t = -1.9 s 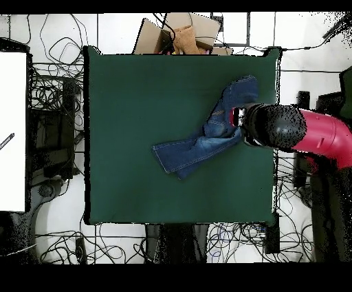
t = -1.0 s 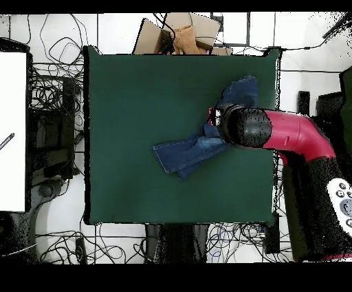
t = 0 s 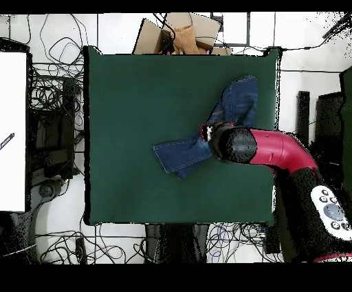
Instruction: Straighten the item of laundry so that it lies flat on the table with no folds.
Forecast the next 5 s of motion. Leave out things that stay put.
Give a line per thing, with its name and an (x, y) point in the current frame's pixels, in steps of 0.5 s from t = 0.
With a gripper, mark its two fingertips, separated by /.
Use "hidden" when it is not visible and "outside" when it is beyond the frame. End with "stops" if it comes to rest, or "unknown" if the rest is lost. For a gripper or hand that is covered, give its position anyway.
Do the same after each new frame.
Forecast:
gripper: (209, 127)/(220, 126) (202, 138)/(213, 136) (195, 145)/(206, 143) (191, 146)/(202, 143) (185, 147)/(196, 145) (181, 151)/(191, 148) (180, 151)/(190, 149) (179, 149)/(189, 147) (179, 145)/(190, 144) (181, 143)/(192, 143) (186, 142)/(197, 143)

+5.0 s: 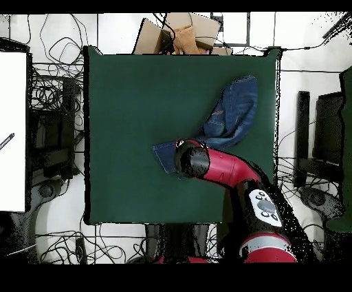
gripper: (186, 142)/(197, 143) (191, 144)/(201, 145) (188, 143)/(199, 145) (189, 142)/(199, 143) (190, 141)/(200, 142) (196, 137)/(206, 139) (197, 137)/(207, 138) (196, 137)/(206, 138) (193, 136)/(203, 137) (195, 136)/(206, 137) (197, 136)/(207, 138)

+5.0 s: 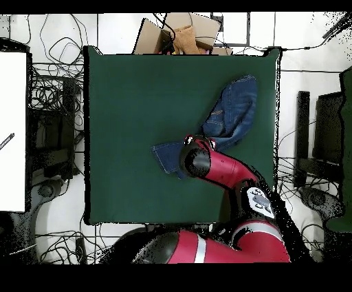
gripper: (197, 136)/(207, 138) (202, 137)/(202, 137) (200, 137)/(200, 137) (191, 141)/(191, 141) (186, 147)/(186, 147) (185, 147)/(188, 148) (183, 147)/(193, 148) (181, 146)/(191, 148) (175, 145)/(185, 147) (180, 146)/(180, 146) (184, 146)/(184, 146)

